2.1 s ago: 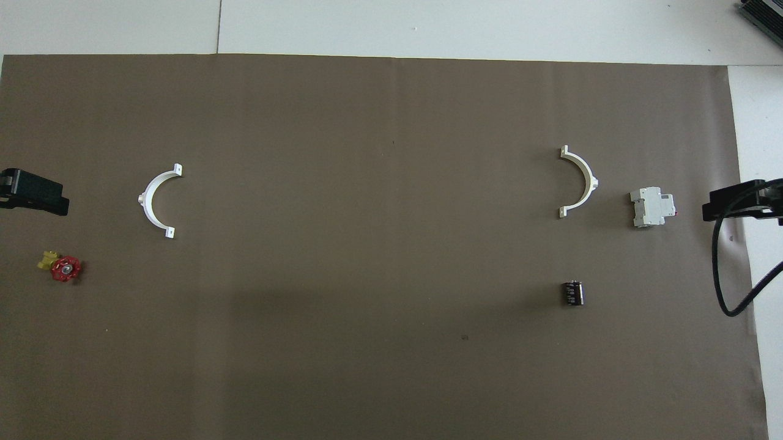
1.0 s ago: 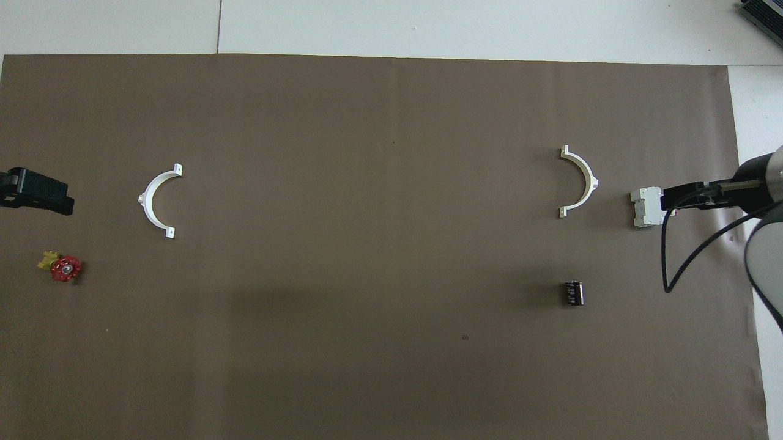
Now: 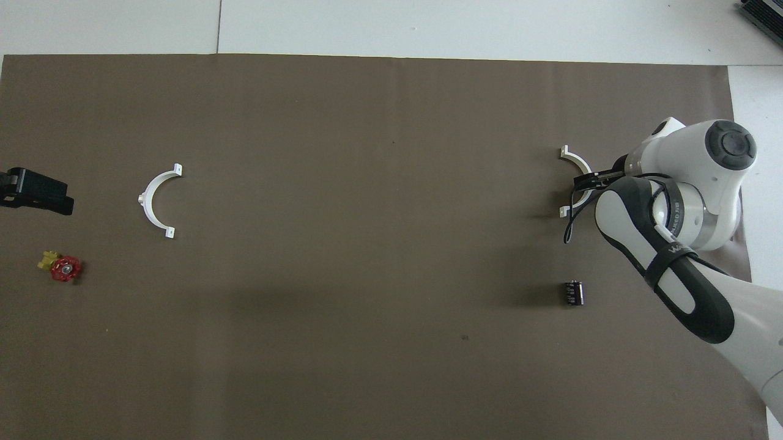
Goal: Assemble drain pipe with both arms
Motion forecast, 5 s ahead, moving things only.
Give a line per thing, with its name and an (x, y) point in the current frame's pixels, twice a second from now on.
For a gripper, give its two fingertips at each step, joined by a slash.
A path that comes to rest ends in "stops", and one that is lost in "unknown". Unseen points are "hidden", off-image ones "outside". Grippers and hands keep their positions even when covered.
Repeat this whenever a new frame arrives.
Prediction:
white half-ring pipe clamp: (580, 181) (580, 181) (554, 179) (484, 183) (425, 205) (412, 218) (398, 225) (391, 227) stops
robot's left gripper: (63, 205)/outside (66, 205)/outside (66, 205)/outside (67, 205)/outside (67, 205)/outside (68, 205)/outside (67, 205)/outside (67, 205)/outside (68, 205)/outside (70, 205)/(0, 205) (90, 196)/(27, 198)
robot's right gripper: (621, 180)/(582, 185) (611, 180)/(583, 184) (586, 175)/(577, 175) (502, 182)/(493, 182) (438, 207)/(429, 206) (433, 217)/(424, 217) (418, 225)/(408, 226) (412, 227)/(402, 227) (414, 226)/(396, 227) (445, 207)/(400, 205) (550, 174)/(500, 165)

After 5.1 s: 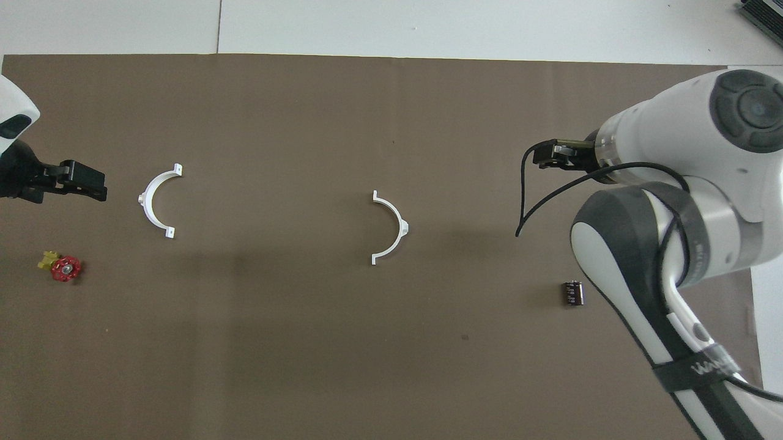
white half-ring pipe clamp: (159, 200) (159, 200) (159, 200) (159, 200) (159, 200) (159, 200) (159, 200) (159, 200) (162, 198) (170, 197) (198, 197)
robot's left gripper: (97, 193)/(36, 195) (115, 197)/(62, 198) (122, 198)/(71, 200) (142, 192)/(94, 197) (153, 195)/(108, 200) (155, 195)/(111, 200) (159, 199)/(118, 205) (153, 199)/(132, 202) (150, 200)/(140, 201) (154, 199)/(144, 201) (207, 203)/(197, 206)
robot's right gripper: (587, 171)/(535, 162) (710, 188)/(645, 182) (769, 208)/(701, 201) (761, 207)/(693, 202) stops

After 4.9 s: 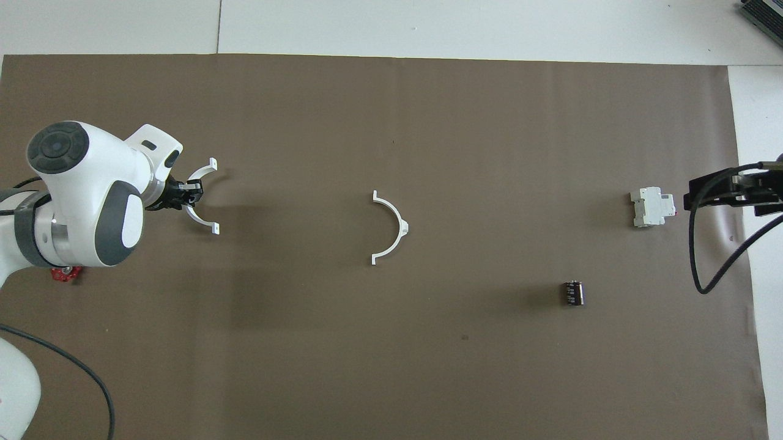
white half-ring pipe clamp: (198, 197) (233, 205) (292, 218) (329, 225) (339, 225) (343, 226) (346, 224) (348, 222) stops
robot's left gripper: (189, 200)/(179, 202) (256, 218)/(246, 221) (285, 223)/(275, 226) (324, 227)/(314, 229) (327, 225)/(318, 227) (335, 229)/(325, 230) (338, 224)/(328, 225) (338, 224)/(328, 225) (338, 224)/(329, 225) (344, 227)/(335, 228) (344, 227)/(335, 228)

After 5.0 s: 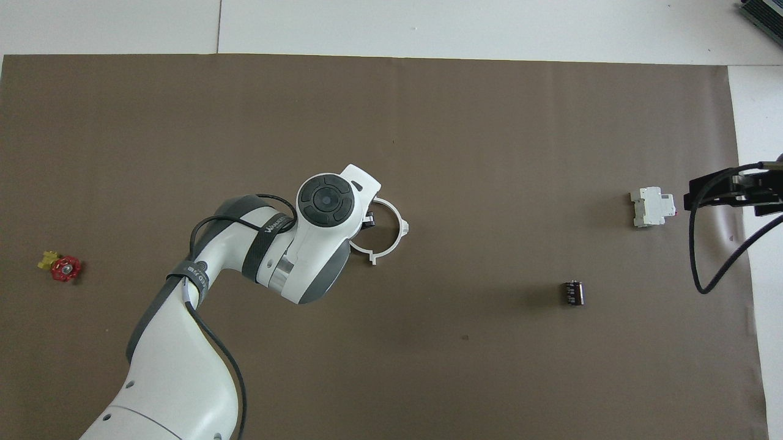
robot's left gripper: (344, 227)/(335, 228) (346, 228)/(337, 229) (347, 228)/(336, 230) (361, 227)/(320, 233) (355, 216)/(313, 224) (319, 200)/(271, 208) (222, 188)/(166, 194) (74, 194)/(10, 198) (45, 189)/outside (46, 192)/outside (38, 200)/outside

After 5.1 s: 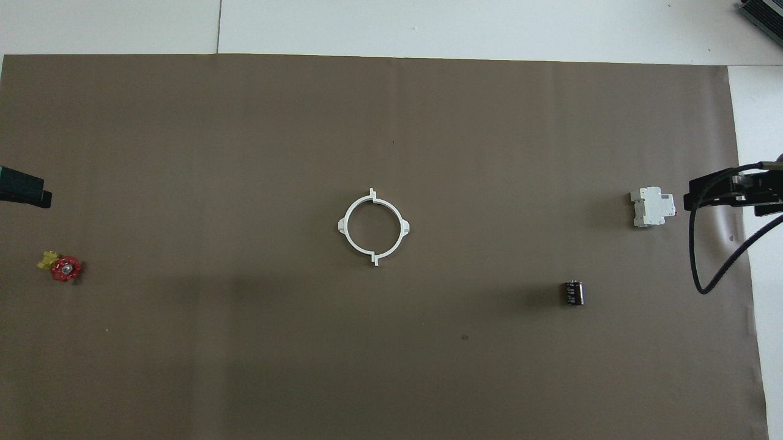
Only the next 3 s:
robot's left gripper: (37, 202)/outside (31, 208)/outside (60, 211)/outside (57, 213)/outside (59, 216)/outside (74, 218)/(1, 218) (83, 221)/(13, 222)

